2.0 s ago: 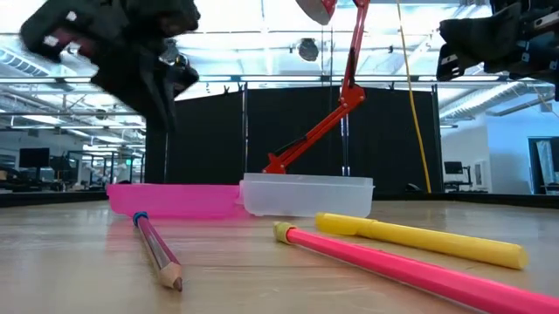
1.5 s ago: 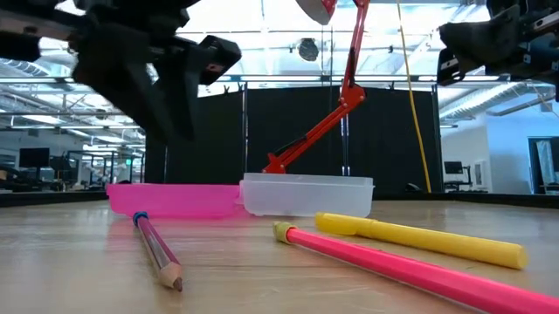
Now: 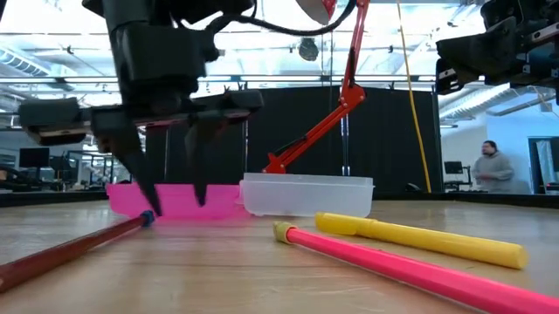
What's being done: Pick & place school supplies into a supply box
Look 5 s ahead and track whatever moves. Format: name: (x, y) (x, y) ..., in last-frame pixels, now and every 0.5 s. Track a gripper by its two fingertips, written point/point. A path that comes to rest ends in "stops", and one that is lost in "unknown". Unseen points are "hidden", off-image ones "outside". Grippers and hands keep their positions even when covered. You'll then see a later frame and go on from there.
maroon pencil with blue eraser: (72, 249) (72, 249) (72, 249) (78, 243) (108, 211) (160, 184) (277, 175) (305, 159) (290, 171) hidden hidden
robot's left gripper: (201, 211)/(160, 222) (163, 201)/(116, 205) (166, 213)/(119, 218) (159, 244)/(126, 246) (158, 244)/(147, 245) (205, 175)/(199, 176) (271, 123)/(271, 124) (286, 138)/(286, 139) (286, 169)/(286, 169) (301, 173)/(300, 173) (312, 206)/(311, 206)
robot's right gripper: (445, 50)/(445, 50) (445, 50)/(445, 50) (445, 47)/(445, 47) (445, 47)/(445, 47) (445, 47)/(445, 47) (445, 47)/(445, 47) (446, 58)/(446, 58) (446, 62)/(446, 62) (447, 63)/(447, 63) (446, 59)/(446, 59) (446, 67)/(446, 67)

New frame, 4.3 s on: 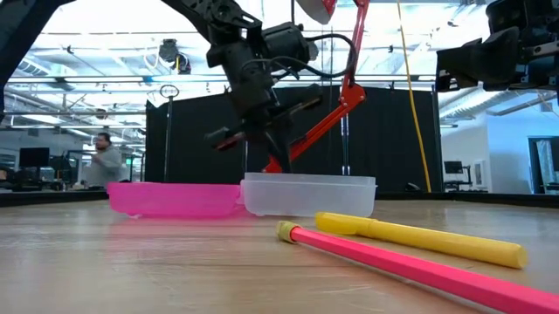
robot's left gripper: (290, 175)/(290, 175) (304, 204)/(304, 205) (317, 191)/(312, 194) (345, 163)/(342, 165) (346, 165)/(345, 166) (342, 157)/(341, 157) (229, 60)/(229, 60) (167, 82)/(167, 82) (166, 95)/(165, 93) stops
robot's right gripper: (446, 61)/(446, 61) (446, 62)/(446, 62) (446, 68)/(446, 68) (444, 53)/(444, 53) (444, 54)/(444, 54) (438, 57)/(438, 57) (438, 63)/(438, 63) (396, 96)/(396, 96) (346, 140)/(346, 140) (337, 166)/(337, 166) (344, 188)/(344, 188)

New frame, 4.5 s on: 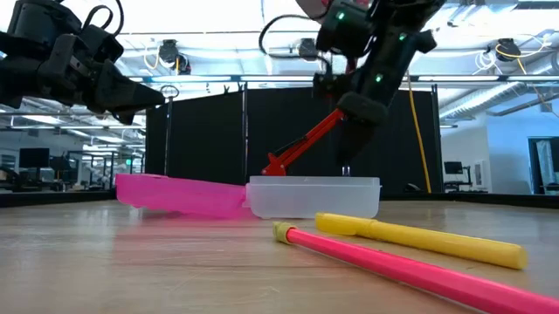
yellow highlighter: (421, 239) (421, 239) (421, 239) (421, 239) (421, 239) (421, 239) (421, 238) (416, 233) (405, 231) (408, 229) (382, 142)
robot's left gripper: (166, 99)/(163, 97) (168, 96)/(166, 94) (169, 96)/(166, 94) (169, 96)/(167, 93) (166, 111)/(164, 108) (164, 112)/(161, 108) (167, 102)/(164, 99) (167, 104)/(165, 101) (167, 106)/(165, 103) (166, 110)/(164, 107) (165, 113)/(163, 110)
robot's right gripper: (337, 166)/(337, 166) (344, 188)/(344, 188) (338, 172)/(338, 172) (354, 90)/(354, 90) (409, 14)/(409, 14) (428, 127)/(428, 127) (397, 202)/(431, 209) (418, 262)/(445, 261) outside (450, 283)/(450, 281) (423, 178)/(425, 180)

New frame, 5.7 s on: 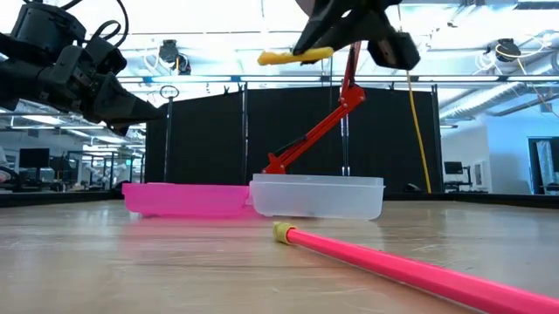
yellow highlighter: (295, 56) (310, 122) hidden hidden hidden hidden hidden hidden hidden hidden hidden
robot's left gripper: (164, 115)/(162, 113) (163, 119)/(161, 116) (160, 127)/(158, 125) (161, 127)/(158, 125) (160, 127)/(158, 125) (159, 130)/(157, 129) (162, 120)/(160, 117) (168, 99)/(166, 96) (165, 112)/(165, 112) (150, 59)/(149, 59) (148, 65)/(148, 65)
robot's right gripper: (298, 52)/(301, 55) (307, 116)/(310, 118) (293, 172)/(296, 174) (301, 189)/(304, 191) (300, 190)/(311, 196) (272, 97)/(282, 108) outside/(321, 9) (427, 6)/(426, 6) (447, 64)/(447, 64) (464, 60)/(464, 60) (414, 43)/(414, 43)

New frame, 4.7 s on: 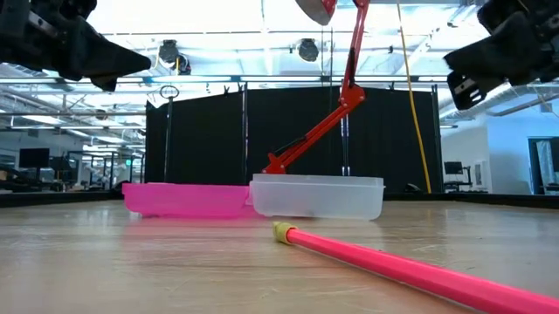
pink pencil with yellow eraser: (419, 273) (419, 273) (419, 273) (419, 273) (419, 273) (419, 273) (421, 267) (426, 250) (428, 235) (424, 154) (348, 118)
robot's left gripper: (150, 60)/(149, 59) (150, 64)/(148, 63) (149, 66)/(147, 64) (149, 69)/(146, 69) (148, 74)/(145, 73) (146, 83)/(143, 83) (146, 83)/(143, 83) (146, 84)/(143, 83) (139, 90)/(135, 89) (136, 100)/(132, 100) (134, 101)/(130, 100)
robot's right gripper: (455, 48)/(455, 48) (383, 41)/(383, 41) (322, 65)/(322, 65) (258, 142)/(273, 151) (231, 169)/(285, 194) (278, 271)/(316, 274) outside outside (300, 232)/(302, 232) (286, 178)/(288, 180) (278, 43)/(279, 44)

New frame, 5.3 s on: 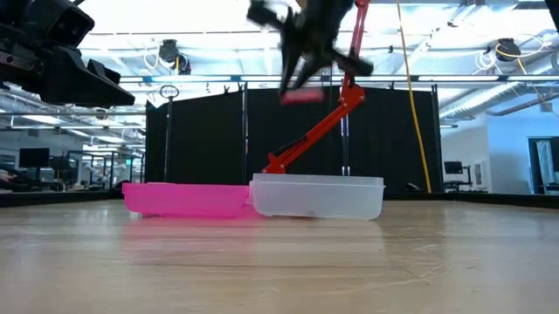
pink pencil with yellow eraser: (302, 96) (300, 150) hidden hidden hidden hidden hidden hidden hidden hidden hidden
translucent supply box with pink lid: (253, 197) (253, 197) (254, 197) (256, 195) (256, 195) (257, 195) (265, 195) stops
robot's left gripper: (134, 99)/(130, 98) (130, 98)/(126, 97) (130, 98)/(126, 97) (130, 98)/(126, 97) (130, 100)/(125, 99) (132, 97)/(127, 95) (133, 92)/(129, 91) (131, 99)/(127, 98) (137, 30)/(133, 28) (140, 26)/(140, 26) (134, 56)/(134, 56)
robot's right gripper: (283, 90)/(284, 91) (296, 151)/(297, 152) (305, 181)/(306, 181) (312, 193)/(316, 194) (295, 181)/(306, 186) (296, 172)/(306, 176) (309, 183)/(320, 188) (296, 137)/(305, 142) (324, 31)/(324, 31) (407, 33)/(407, 33) (428, 42)/(428, 42)

